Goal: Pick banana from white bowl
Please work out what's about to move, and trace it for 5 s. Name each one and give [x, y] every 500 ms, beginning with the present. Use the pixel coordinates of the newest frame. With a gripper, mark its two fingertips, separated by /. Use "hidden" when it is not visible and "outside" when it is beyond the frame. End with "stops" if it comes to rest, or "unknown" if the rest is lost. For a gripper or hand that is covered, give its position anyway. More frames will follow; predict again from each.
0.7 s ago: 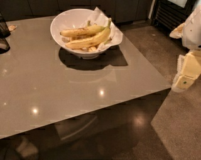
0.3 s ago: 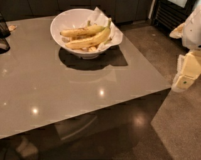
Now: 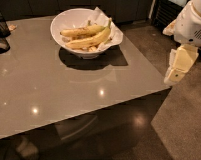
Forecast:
robot gripper: [168, 83]/[164, 33] [156, 77]/[150, 32] [150, 72]/[143, 29] [144, 65]/[137, 23] [131, 51]/[123, 12] [127, 49]/[119, 12] [118, 45]/[111, 12] [109, 42]/[104, 15] [103, 41]/[100, 19] [99, 41]/[97, 24] [97, 42]/[95, 27]

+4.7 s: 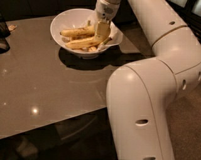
yellow banana: [91, 40] [91, 40] [91, 40] [91, 40] [91, 39] [92, 39] [93, 38] [90, 35] [88, 34] [82, 33] [79, 33]
robot gripper: [98, 41]/[96, 25] [97, 43]/[95, 28] [96, 45]/[95, 31] [96, 46]/[95, 34] [96, 47]/[95, 36] [97, 46]/[96, 36] [97, 45]/[97, 35] [96, 43]/[95, 32] [94, 42]/[93, 31] [90, 41]/[89, 30] [87, 41]/[86, 29]

